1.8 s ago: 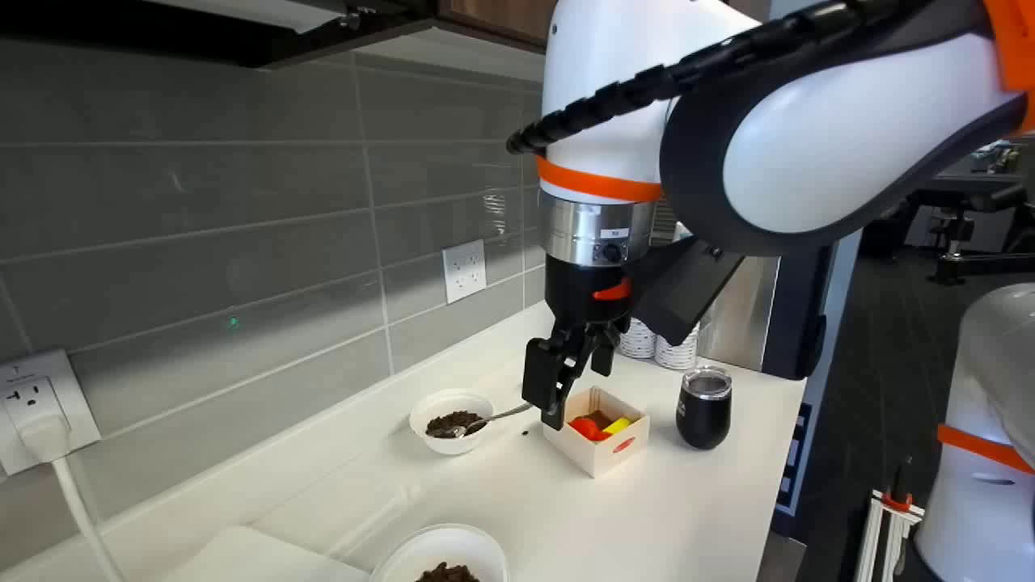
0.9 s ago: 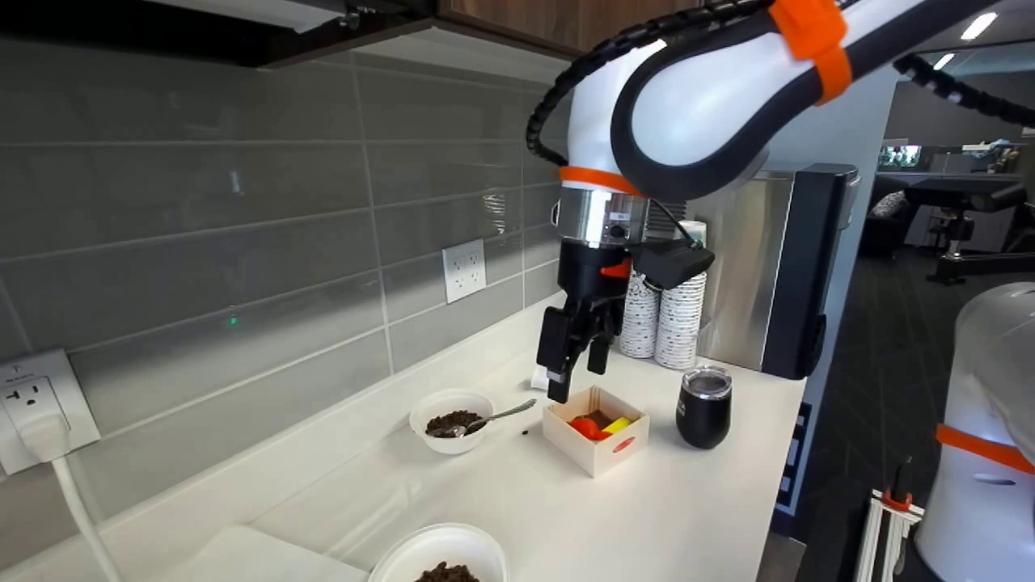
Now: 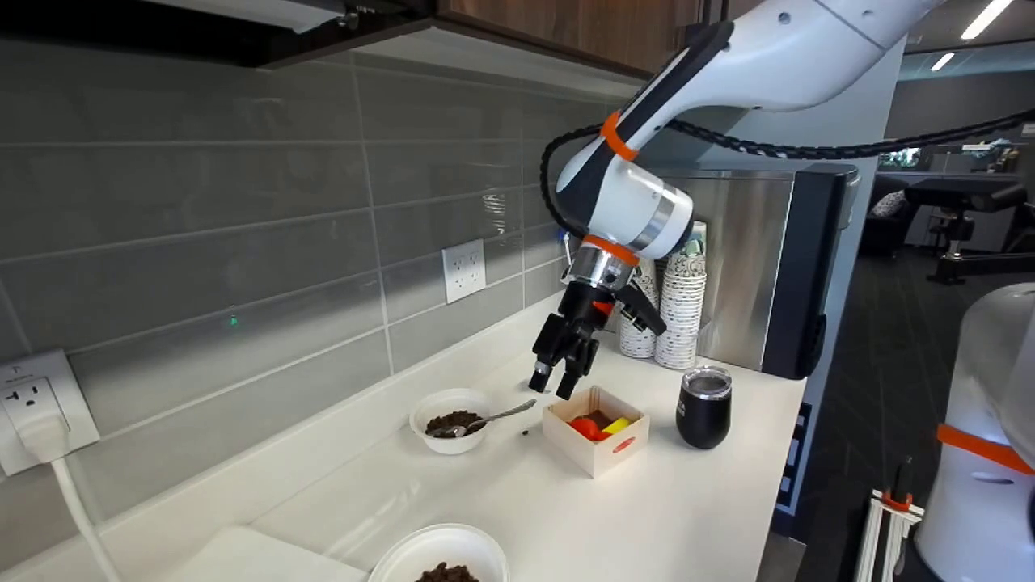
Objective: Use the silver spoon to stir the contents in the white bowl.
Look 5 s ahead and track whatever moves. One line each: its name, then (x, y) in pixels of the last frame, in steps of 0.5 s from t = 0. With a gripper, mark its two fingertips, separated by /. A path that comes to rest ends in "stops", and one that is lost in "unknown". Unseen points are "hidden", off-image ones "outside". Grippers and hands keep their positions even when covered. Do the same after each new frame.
silver spoon: (490, 419) (490, 419) (490, 419) (490, 419) (490, 419) (489, 420) (479, 422) (477, 421) (469, 414) (469, 411) (479, 407)
gripper: (562, 399)/(538, 393) (535, 399)/(509, 395) (532, 391)/(506, 385) (534, 416)/(505, 407) (535, 424)/(503, 411) (527, 429)/(500, 419) (518, 425)/(510, 422) (516, 421)/(515, 420) (507, 412)/(506, 411) (510, 403)/(508, 402) (517, 401)/(515, 401)

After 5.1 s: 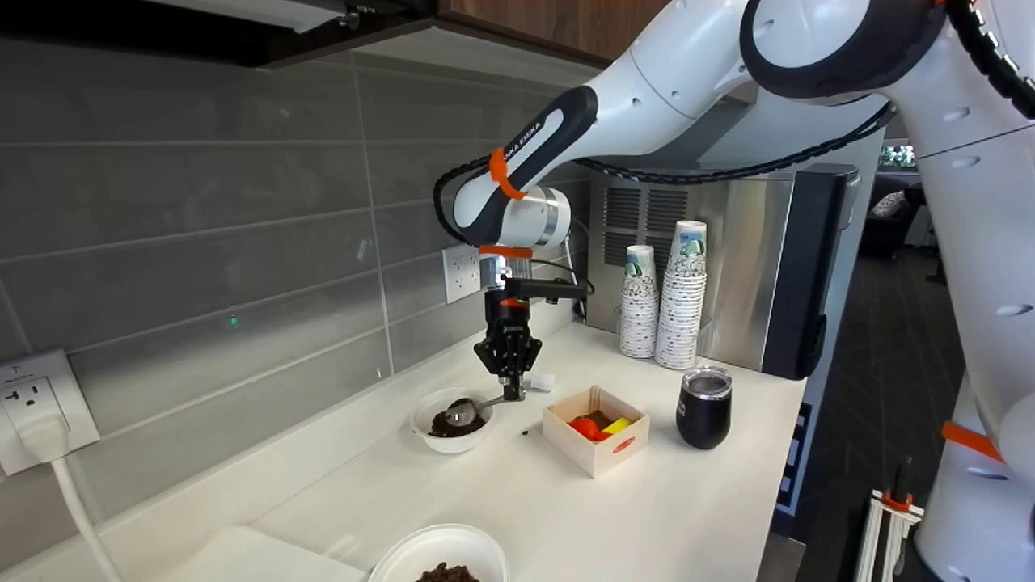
silver spoon: (480, 406) (486, 391) (485, 402) (474, 412) (480, 408) (486, 405) (476, 418) (459, 424) (464, 418) (470, 403) (484, 413)
gripper: (516, 399)/(514, 400) (516, 385)/(514, 386) (517, 398)/(515, 399) (504, 409)/(503, 410) (508, 404)/(506, 405) (519, 397)/(517, 399) (511, 412)/(510, 413) (496, 421)/(494, 422) (505, 414)/(503, 415) (502, 397)/(501, 398) (526, 407)/(524, 408)

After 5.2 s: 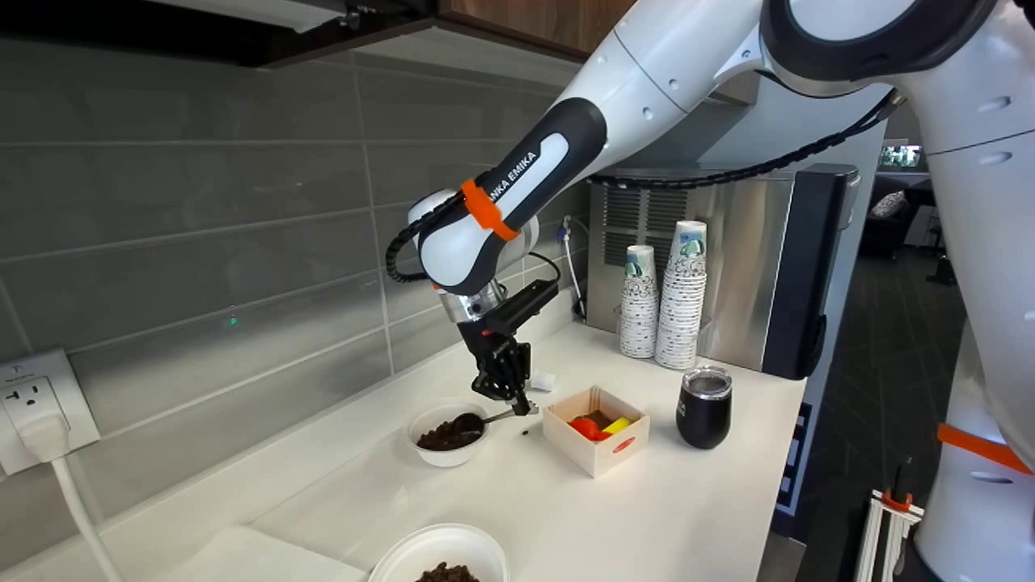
silver spoon: (490, 420) (476, 418) (463, 415) (475, 405) (479, 418) (473, 437) (461, 455) (454, 460) (452, 463) stops
white bowl with dark contents: (446, 433) (445, 436) (443, 438) (439, 434) (437, 439) (429, 455) (419, 472) stops
gripper: (526, 410)/(525, 412) (510, 418)/(509, 420) (505, 407)/(504, 408) (512, 395)/(511, 397) (516, 407)/(515, 408) (514, 426)/(513, 428) (504, 443)/(502, 444) (499, 445)/(498, 446) (495, 450)/(494, 452) stops

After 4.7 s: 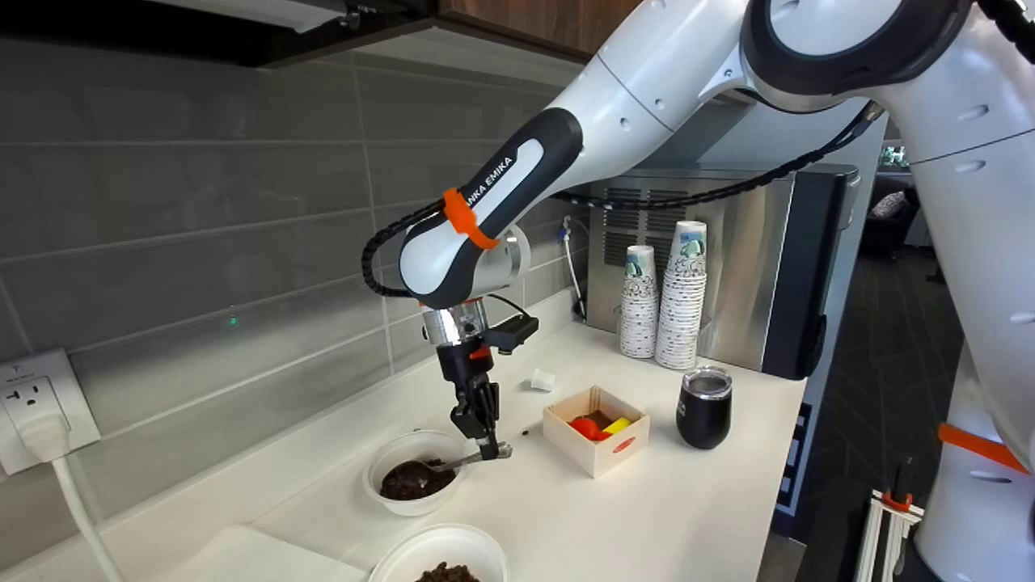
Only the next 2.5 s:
gripper: (494, 455)/(493, 456) (498, 456)/(493, 463) (495, 440)/(480, 463) (497, 418)/(476, 444) (522, 410)/(499, 436) (543, 414)/(519, 441)

